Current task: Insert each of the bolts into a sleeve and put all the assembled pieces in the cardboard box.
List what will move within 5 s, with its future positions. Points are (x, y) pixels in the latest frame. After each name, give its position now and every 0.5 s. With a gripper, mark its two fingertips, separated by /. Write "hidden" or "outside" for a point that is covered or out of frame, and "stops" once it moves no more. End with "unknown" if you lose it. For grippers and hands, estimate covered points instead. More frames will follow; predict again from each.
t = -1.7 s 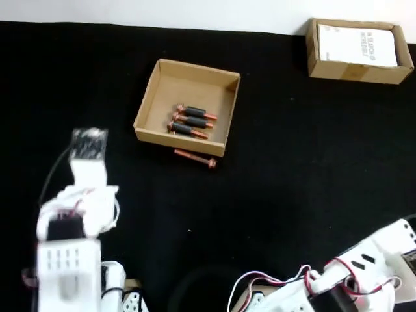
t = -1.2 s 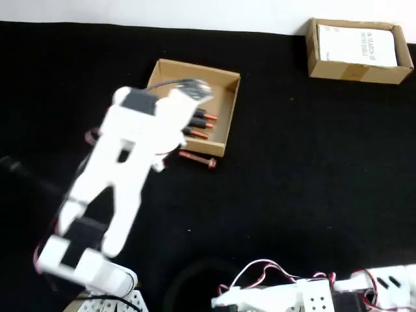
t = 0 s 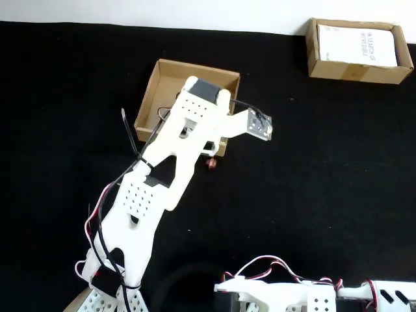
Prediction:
copper bolt: (196, 159) hidden hidden hidden hidden hidden (179, 183) (169, 179) (161, 167) (158, 151) (158, 151)
left gripper: (194, 144)/(195, 162) (197, 147)/(198, 163) (200, 149)/(202, 163) (200, 152)/(202, 165) (194, 156)/(200, 168) (188, 160)/(197, 172) (184, 173)/(199, 189) (169, 180)/(187, 194) (144, 171)/(161, 180) (120, 157)/(133, 164) (126, 152)/(164, 146)

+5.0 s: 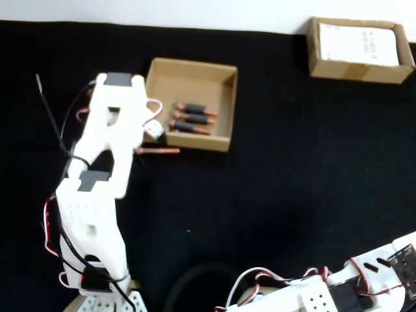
copper bolt: (158, 151) (159, 153) (157, 153) (146, 146) (135, 139) (172, 129) (209, 118) (233, 112) (249, 109) (256, 109) (258, 111)
black sleeve: hidden hidden hidden hidden (317, 174) (290, 167) (263, 161) (255, 156) (259, 152) stops
left gripper: (126, 152)/(164, 146) (134, 150)/(154, 150) (139, 147)/(146, 152) (134, 141)/(142, 143) (129, 135)/(139, 135) (167, 122)/(178, 125) (205, 110)/(217, 115) (228, 104)/(241, 109) (243, 101)/(255, 105) (250, 101)/(262, 106) (252, 103)/(264, 108)
right gripper: outside outside outside outside (306, 174)/(324, 179) (280, 168)/(298, 170) (254, 163)/(272, 162) (245, 159)/(263, 156) (249, 155)/(267, 152) stops

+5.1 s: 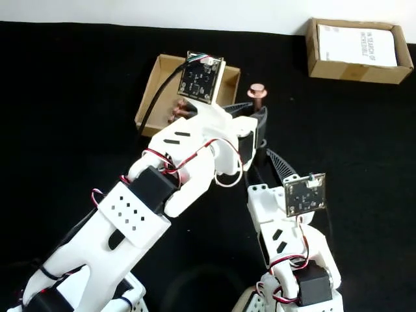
copper bolt: (258, 111) (260, 114) (269, 130) (278, 146) hidden hidden hidden hidden hidden hidden hidden
black sleeve: (260, 151) (261, 151) (270, 151) (278, 151) hidden hidden hidden hidden hidden hidden hidden
copper bolt with black sleeve: (197, 107) (197, 107) (197, 107) (197, 107) (197, 107) (197, 107) (197, 107) (196, 108) (191, 107) (186, 105) (185, 105)
left gripper: (252, 104)/(265, 109) (254, 107)/(266, 112) (219, 129)/(242, 135) (184, 152)/(217, 158) (149, 158)/(175, 162) (114, 160)/(129, 161) (86, 156)/(91, 155) (74, 141)/(79, 141) (59, 141)/(63, 141) (66, 150)/(70, 150) (84, 175)/(89, 175)
right gripper: (251, 154)/(268, 150) (251, 153)/(268, 149) (259, 150)/(278, 148) (268, 147)/(288, 147) (255, 136)/(272, 134) (236, 122)/(249, 117) (217, 112)/(227, 104) (202, 112)/(211, 103) (195, 110)/(209, 100) (201, 119)/(221, 110) (229, 149)/(243, 144)

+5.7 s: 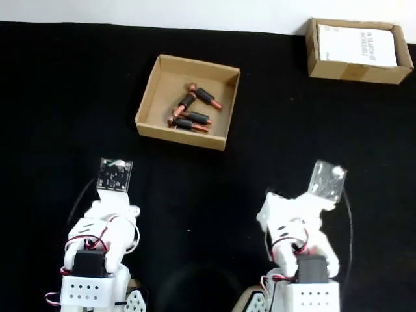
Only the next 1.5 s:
left gripper: (110, 211)/(114, 211) (111, 229)/(116, 229) stops
right gripper: (268, 191)/(274, 192) (273, 216)/(279, 218) (273, 227)/(279, 229) (273, 227)/(279, 229)

